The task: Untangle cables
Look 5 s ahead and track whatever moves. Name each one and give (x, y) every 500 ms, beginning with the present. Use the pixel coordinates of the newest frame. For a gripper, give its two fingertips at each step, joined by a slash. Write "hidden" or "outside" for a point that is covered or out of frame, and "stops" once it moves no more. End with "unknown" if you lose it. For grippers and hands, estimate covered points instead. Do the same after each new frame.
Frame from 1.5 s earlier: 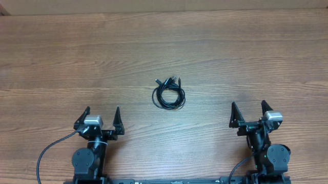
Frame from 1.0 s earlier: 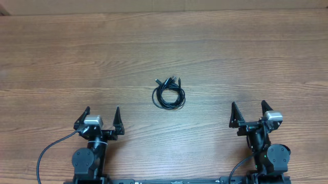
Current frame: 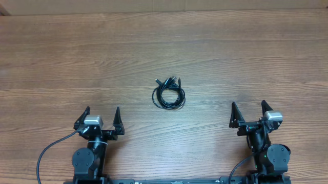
short black cable: (169, 94) (169, 94) (169, 94) (169, 94) (169, 94) (169, 94) (169, 94) (169, 96) (180, 84) (186, 91) (187, 90)
long black USB cable: (169, 94) (169, 94) (169, 94) (169, 94) (169, 94) (169, 94) (169, 94) (168, 96) (179, 84) (185, 91) (186, 90)
thin black cable with small plugs: (169, 95) (169, 95) (169, 95) (169, 95) (169, 95) (169, 95) (169, 95) (169, 97) (179, 84) (185, 91) (186, 90)
robot's left gripper: (90, 108)/(118, 108) (91, 108)/(118, 108) (91, 109)/(118, 109) (91, 108)/(118, 108) (99, 100)/(125, 99) (116, 81)/(139, 78) (150, 94)/(168, 91) (160, 96)/(160, 96) (175, 82)/(175, 82) (180, 86)/(180, 86) (188, 88)/(188, 88)
robot's right gripper: (234, 104)/(261, 102) (234, 104)/(261, 102) (234, 105)/(261, 104) (238, 101)/(263, 103) (235, 93)/(260, 99) (228, 91)/(252, 97) (226, 90)/(249, 95) (225, 89)/(248, 94) (215, 84)/(232, 85) (202, 86)/(214, 91) (204, 84)/(210, 88)

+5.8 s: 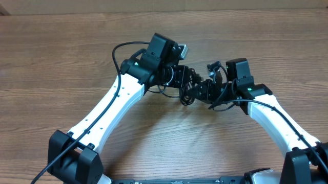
short black cable: (189, 88) (182, 91) (176, 93) (179, 96) (190, 98) (189, 100) (178, 101) (175, 102) stops
long black USB cable: (188, 88) (178, 89) (168, 90) (172, 93) (178, 89) (174, 90) (163, 94) (159, 95) (156, 96) (156, 98) (158, 99)
thin black cable with small plugs: (188, 89) (178, 90) (169, 91) (173, 93) (179, 89) (175, 90) (164, 94) (160, 95) (157, 95) (157, 96) (159, 97)
robot's left gripper: (188, 79)/(188, 79) (156, 75)/(156, 75) (147, 80)/(148, 80) (167, 85)/(167, 85) (180, 79)/(180, 79) (177, 82)/(177, 82) (128, 86)/(140, 85) (130, 61)/(148, 59) (146, 81)/(160, 78) (151, 91)/(162, 90) (152, 90)/(164, 88)
robot's right gripper: (190, 94)/(190, 94) (207, 99)/(207, 99) (214, 84)/(217, 85) (191, 77)/(209, 80) (186, 81)/(204, 82) (200, 70)/(202, 70) (205, 84)/(213, 86) (202, 84)/(214, 87) (215, 82)/(229, 88) stops

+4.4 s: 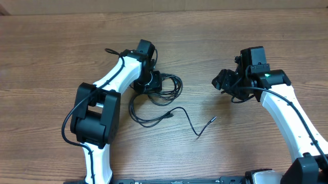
short black cable: (172, 103) (173, 104) (174, 104) (175, 103) (177, 101) (184, 99) (189, 101) (197, 103) (195, 100) (190, 96) (193, 96)
long black USB cable: (155, 98) (157, 99) (159, 100) (159, 98) (162, 92) (172, 84) (174, 85) (168, 85) (170, 79) (174, 71) (176, 71)
thin black cable with small plugs: (157, 96) (159, 97) (160, 98) (160, 96) (164, 89) (174, 80) (178, 83) (174, 89) (170, 88) (170, 86) (174, 85)
robot's left gripper: (149, 91)/(161, 89) (152, 91)/(164, 89) (155, 88)/(162, 86) (157, 91)/(158, 91) (165, 60)/(165, 60) (175, 63)/(175, 63) (166, 64)/(166, 64) (137, 57)/(137, 57) (157, 36)/(157, 36) (171, 22)/(171, 22) (159, 28)/(159, 28)
robot's right gripper: (214, 83)/(227, 89) (214, 83)/(227, 89) (213, 83)/(226, 89) (211, 83)/(226, 90) (204, 74)/(219, 79) (195, 71)/(207, 73) (198, 82)/(198, 82) (226, 81)/(227, 81) (203, 75)/(215, 79) (181, 80)/(196, 80) (174, 81)/(189, 83)

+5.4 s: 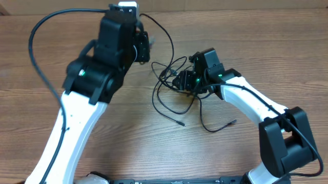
long black USB cable: (165, 74) (164, 78) (162, 82) (158, 82) stops
robot's left gripper: (137, 36)/(137, 36) (133, 49)/(140, 49) (141, 57)/(149, 57) (140, 74)/(152, 72) (139, 79)/(155, 76) (153, 83)/(170, 81) (153, 84)/(169, 82) (158, 89)/(166, 89) (161, 80)/(161, 80) (165, 85)/(165, 85) (167, 83)/(167, 83)
robot's right gripper: (174, 83)/(184, 85) (171, 91)/(184, 93) (170, 82)/(183, 81) (172, 83)/(181, 82) (174, 91)/(174, 91) (186, 79)/(186, 79) (184, 79)/(190, 78) (185, 79)/(191, 78) (185, 79)/(192, 78) (171, 88)/(182, 86) (169, 90)/(178, 88)

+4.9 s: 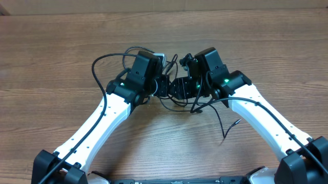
short black cable: (191, 95) (192, 95) (192, 83) (189, 77) (172, 93) (167, 95) (167, 95) (167, 95) (167, 94) (167, 94) (183, 82)
long black USB cable: (156, 80) (157, 81) (155, 86) (155, 90) (160, 92) (151, 91) (150, 90) (150, 90) (150, 90) (150, 90) (154, 89)
thin black cable with small plugs: (168, 84) (169, 84) (162, 86) (157, 87) (160, 90) (153, 99) (152, 100) (152, 100) (152, 100) stops
robot's left gripper: (166, 83)/(166, 83) (167, 85)/(167, 85) (135, 88)/(135, 88) (118, 67)/(118, 67) (137, 82)/(137, 82) (108, 87)/(122, 84) (113, 88)/(127, 85) (120, 93)/(131, 90) (122, 101)/(134, 98) (124, 108)/(135, 105) (122, 108)/(136, 106)
robot's right gripper: (168, 91)/(178, 89) (173, 86)/(173, 86) (211, 82)/(211, 82) (250, 64)/(258, 68) (208, 69)/(225, 73) (183, 95)/(198, 96) (184, 104)/(198, 109) (181, 109)/(189, 113) (184, 111)/(186, 112) (184, 115)/(184, 115) (211, 79)/(211, 79)

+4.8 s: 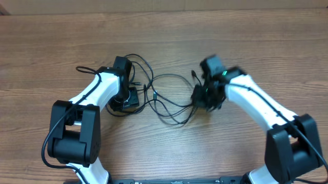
short black cable: (167, 94) (207, 65) (258, 54) (300, 67) (309, 82) (307, 90) stops
long black USB cable: (150, 90) (161, 88) (162, 88) (160, 90) (160, 90) (160, 90) (160, 90) (160, 90) (160, 90) (161, 91) (163, 93)
thin black cable with small plugs: (152, 99) (155, 96) (160, 96) (163, 96) (163, 96) (163, 96) (163, 96) (163, 96) (163, 96) (165, 94) (169, 89)
robot's left gripper: (124, 109)/(136, 106) (121, 109)/(136, 106) (121, 110)/(133, 108) (122, 110)/(132, 108) (125, 99)/(135, 97) (124, 90)/(136, 88) (120, 88)/(133, 85) (104, 96)/(123, 90) (102, 93)/(125, 86) stops
robot's right gripper: (195, 105)/(195, 105) (245, 35)/(245, 35) outside outside outside outside (312, 39)/outside (249, 68)/(275, 80) (186, 87)/(206, 99) (179, 93)/(193, 109) (185, 100)/(186, 101)

